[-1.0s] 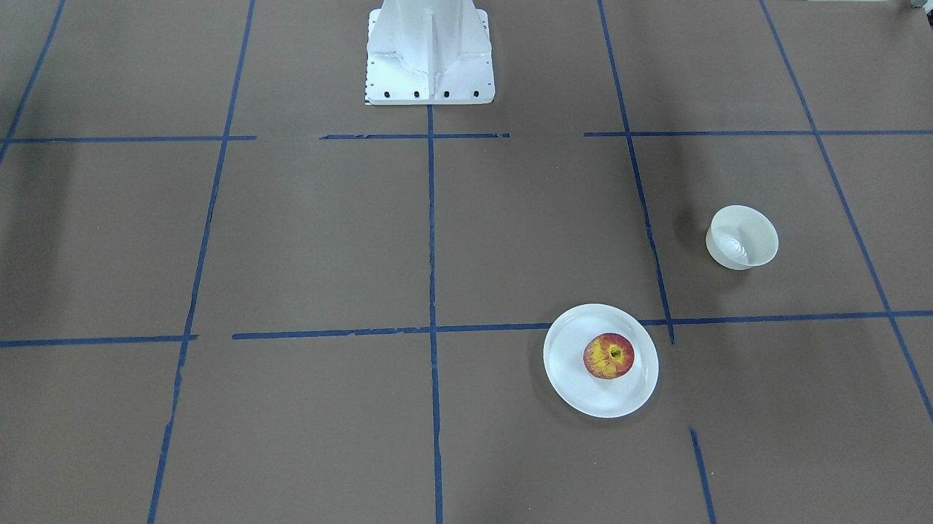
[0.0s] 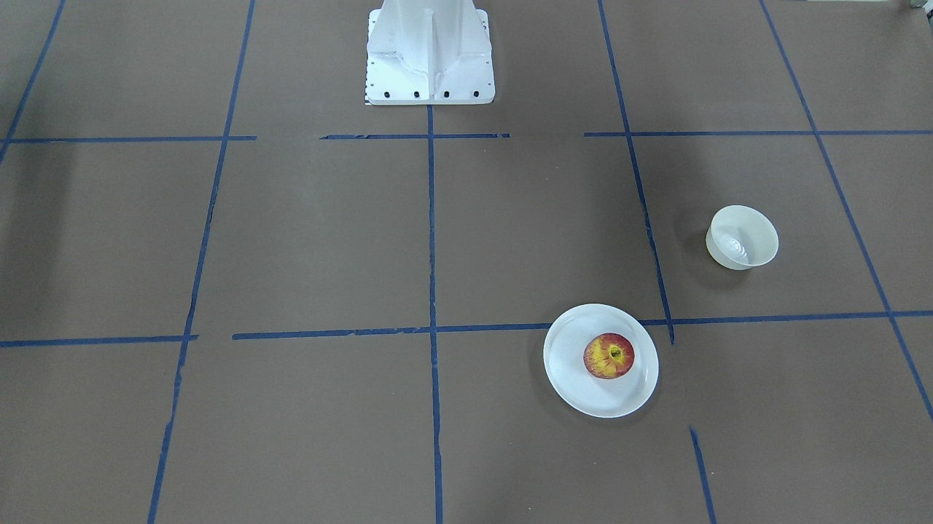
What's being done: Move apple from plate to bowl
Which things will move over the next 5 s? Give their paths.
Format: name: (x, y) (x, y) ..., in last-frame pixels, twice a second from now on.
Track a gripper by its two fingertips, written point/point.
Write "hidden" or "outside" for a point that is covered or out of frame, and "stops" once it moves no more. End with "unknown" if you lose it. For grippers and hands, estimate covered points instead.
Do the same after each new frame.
robot's left gripper: outside (837, 237)/(779, 239) (723, 293)/(666, 301) (656, 362)/(600, 372) (631, 368)/(578, 377) (636, 369)/(583, 378) (649, 370)/(595, 378) (648, 366)/(595, 375) (630, 357)/(579, 364) (622, 349)/(571, 355) (620, 350)/(576, 354)

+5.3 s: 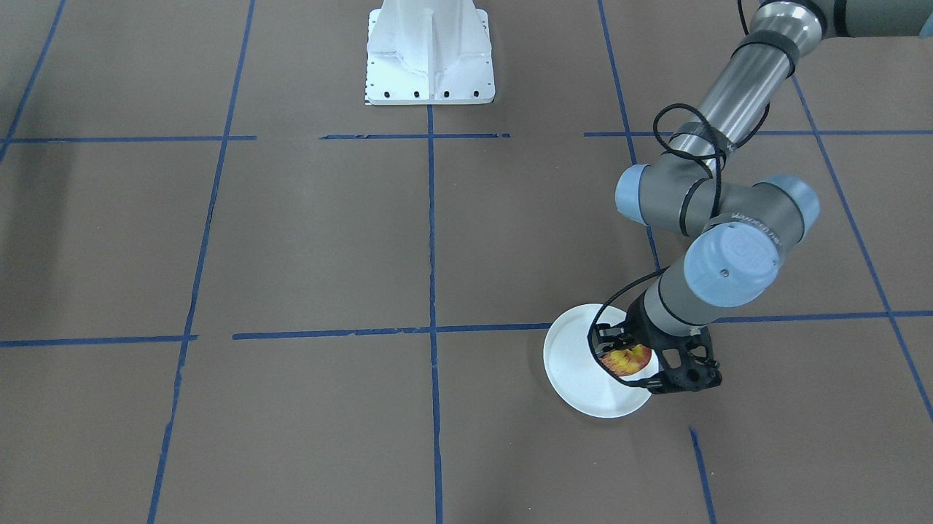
red-yellow apple: (625, 354) (693, 282) (742, 240) (765, 224) (749, 228) (744, 240) stops
robot's left gripper: (636, 348)/(597, 352) (701, 289)/(660, 291) (768, 231)/(728, 233) (774, 222)/(737, 225) (758, 227)/(722, 230) (759, 233)/(719, 236) (767, 229)/(719, 230) (846, 224)/(784, 221) outside/(905, 209) outside outside

